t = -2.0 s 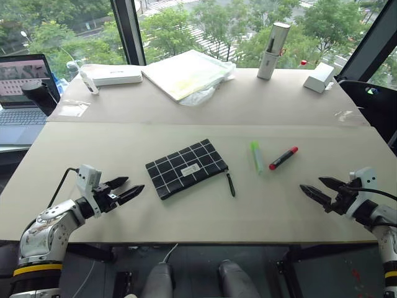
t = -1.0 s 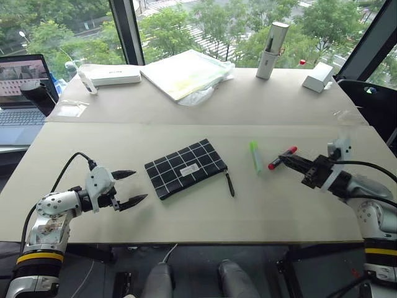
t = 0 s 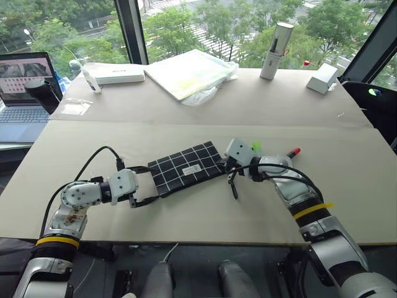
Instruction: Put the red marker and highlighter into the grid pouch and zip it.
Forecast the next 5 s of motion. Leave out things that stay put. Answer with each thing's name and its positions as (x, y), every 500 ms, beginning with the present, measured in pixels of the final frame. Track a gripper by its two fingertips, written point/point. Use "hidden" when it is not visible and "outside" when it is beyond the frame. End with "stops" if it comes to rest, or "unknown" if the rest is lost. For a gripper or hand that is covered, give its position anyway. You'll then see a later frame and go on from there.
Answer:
black grid pouch: (189, 169) (189, 168) (189, 168) (189, 167) (186, 164) (187, 162) (189, 161) (192, 160) (190, 159) (189, 158) (192, 157)
green highlighter: (257, 157) (257, 157) (257, 157) (257, 157) hidden hidden (257, 157) hidden (264, 158) stops
left gripper: (154, 169)/(161, 196) (165, 165)/(172, 193) (174, 167)/(180, 190) (180, 180)/(183, 184) (180, 178)/(182, 180) (181, 176)/(183, 178) (183, 174)/(185, 176) (186, 172)/(188, 174) (186, 172)/(187, 174) (186, 170)/(187, 173) (187, 168)/(189, 170)
right gripper: (219, 161)/(216, 163) (219, 161)/(216, 164) (219, 161)/(216, 164) (220, 160)/(215, 163) (222, 150)/(214, 158) (231, 159)/(221, 167) (233, 166)/(224, 174) (226, 167)/(223, 170) (209, 169)/(206, 172) (195, 171)/(192, 176) (197, 165)/(190, 174)

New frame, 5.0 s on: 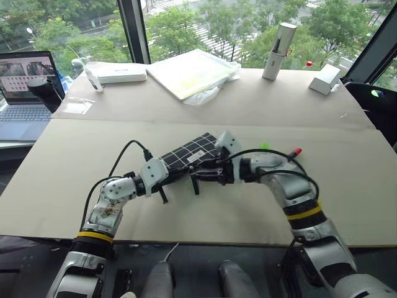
black grid pouch: (192, 157) (195, 154) (197, 153) (198, 153) (198, 153) (198, 153) (197, 153) (196, 151) (198, 152) stops
black marker with red cap: (284, 158) (284, 158) (284, 158) (284, 158) (280, 156) (274, 149) (275, 129) (267, 125) (252, 155) (258, 151) (249, 153)
green highlighter: (265, 158) (265, 158) (265, 158) (265, 158) (263, 158) (258, 157) stops
left gripper: (187, 168)/(189, 170) (185, 161)/(187, 164) (184, 157)/(186, 160) (185, 159)/(187, 162) (186, 160)/(188, 163) (186, 160)/(188, 163) (184, 158)/(186, 161) (183, 154)/(184, 157) (184, 156)/(186, 159) (188, 160)/(190, 163) (188, 161)/(190, 164)
right gripper: (197, 165)/(190, 174) (259, 149)/(253, 152) (296, 143)/(289, 144) (288, 154)/(279, 154) (281, 158)/(273, 157) (276, 153)/(271, 154) (281, 135)/(276, 137) (277, 129)/(272, 135) (264, 151)/(263, 159) (271, 147)/(270, 155) (261, 148)/(260, 156)

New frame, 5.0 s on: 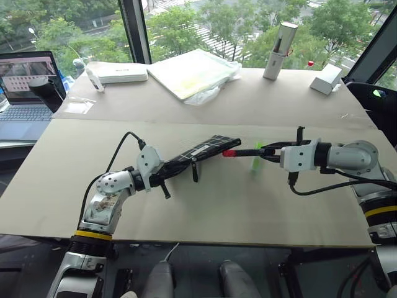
black grid pouch: (200, 153) (202, 155) (203, 155) (204, 158) (207, 155) (205, 156) (205, 156) (204, 156) (202, 155) (201, 155) (190, 150)
black marker with red cap: (249, 153) (256, 149) (243, 150) hidden hidden hidden hidden hidden hidden hidden hidden
left gripper: (188, 161)/(190, 164) (189, 161)/(190, 165) (190, 162)/(192, 165) (192, 162)/(194, 165) (194, 161)/(195, 165) (193, 162)/(195, 165) (192, 161)/(194, 165) (191, 162)/(193, 165) (190, 163)/(192, 166) (189, 161)/(191, 165) (177, 153)/(179, 156)
right gripper: (261, 148)/(260, 156) (269, 144)/(268, 153) (255, 145)/(254, 153) (222, 155)/(221, 162) (228, 138)/(226, 164) (270, 140)/(253, 150) (256, 166)/(240, 170) (255, 162)/(240, 168) (260, 165)/(244, 171) (252, 158)/(236, 161) (250, 158)/(233, 163)

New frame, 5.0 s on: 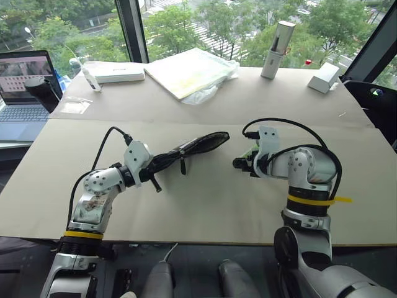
black grid pouch: (190, 150) (190, 151) (190, 152) (191, 152) (194, 154) (201, 158) (207, 159) (208, 159) (208, 158) (205, 158) (205, 155)
green highlighter: (251, 154) (250, 154) (248, 154) (250, 152) (270, 142) (261, 142) (251, 143) (250, 152) (231, 156) (217, 160) hidden
left gripper: (177, 153)/(179, 156) (178, 155)/(180, 158) (179, 155)/(180, 158) (179, 155)/(181, 158) (182, 157)/(184, 160) (188, 159)/(189, 162) (193, 161)/(194, 164) stops
right gripper: (250, 158)/(233, 163) (249, 153)/(233, 155) (252, 153)/(238, 153) (253, 152)/(243, 151) (273, 143)/(265, 146) (262, 138)/(257, 147) (253, 137)/(250, 149) (252, 145)/(250, 157) (229, 149)/(228, 161) (209, 145)/(207, 166) (223, 135)/(218, 162)

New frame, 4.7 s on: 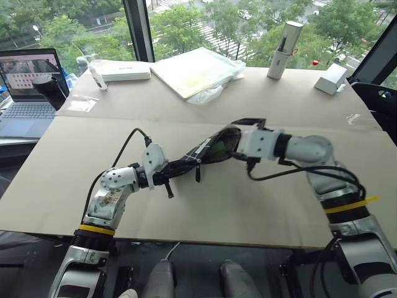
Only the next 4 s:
black grid pouch: (205, 153) (206, 156) (207, 159) (208, 161) (210, 161) (212, 160) (220, 161) (227, 166) (223, 168)
left gripper: (194, 161)/(195, 165) (194, 164)/(195, 167) (194, 166)/(195, 169) (194, 167)/(196, 170) (196, 166)/(197, 170) (197, 166)/(199, 169) (204, 165)/(205, 168) (210, 164)/(212, 174) (208, 162)/(212, 184)
right gripper: (231, 123)/(228, 155) (217, 143)/(211, 167) (204, 162)/(194, 179) (199, 175)/(191, 183) (222, 171)/(214, 180) (246, 168)/(238, 176) (278, 173)/(268, 185) (303, 183)/(294, 198) (300, 187)/(290, 202)

